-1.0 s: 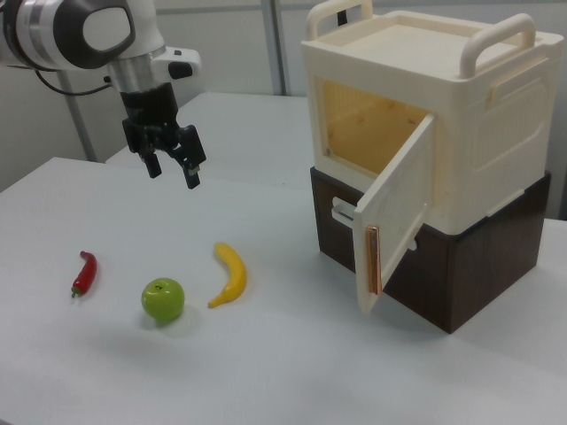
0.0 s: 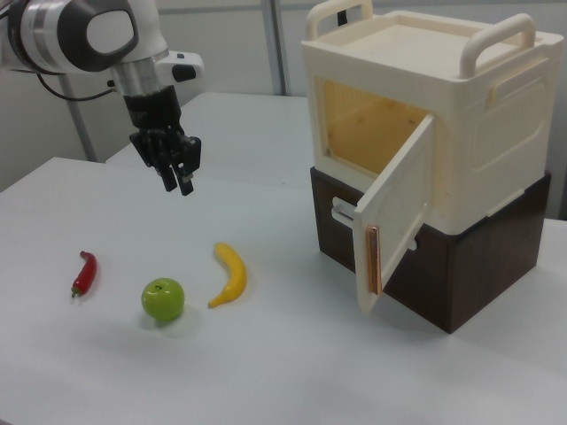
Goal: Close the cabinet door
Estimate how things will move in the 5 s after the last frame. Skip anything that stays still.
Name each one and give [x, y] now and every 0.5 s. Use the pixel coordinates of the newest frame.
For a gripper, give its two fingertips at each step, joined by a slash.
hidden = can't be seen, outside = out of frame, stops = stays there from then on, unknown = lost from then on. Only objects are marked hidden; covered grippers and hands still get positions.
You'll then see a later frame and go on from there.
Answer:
cream cabinet door with copper handle: [395, 212] [395, 212] [395, 212] [395, 212] [395, 212] [389, 208] [371, 195] [353, 183] [349, 163] [355, 153] [364, 147]
gripper: [203, 192]/[188, 188] [210, 185]/[209, 185] [253, 159]/[253, 159] [315, 109]/[315, 108] [376, 97]/[375, 96] [426, 138]/[425, 137] [425, 191]/[424, 190] [379, 170]/[378, 170] [342, 145]/[341, 144] [370, 120]/[370, 120] [342, 128]/[341, 128]

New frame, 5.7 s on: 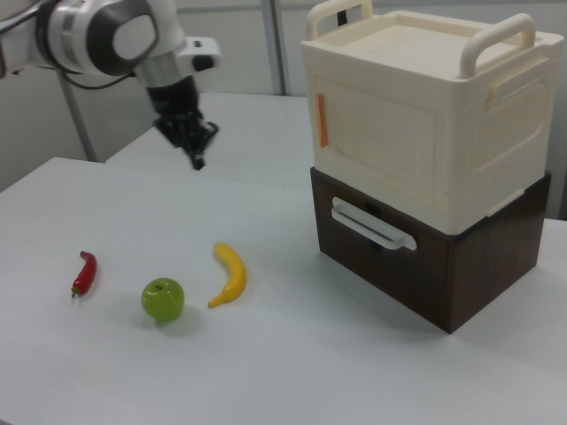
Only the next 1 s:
gripper: [213, 167]/[213, 167] [164, 186]/[163, 185] [175, 190]/[151, 186]

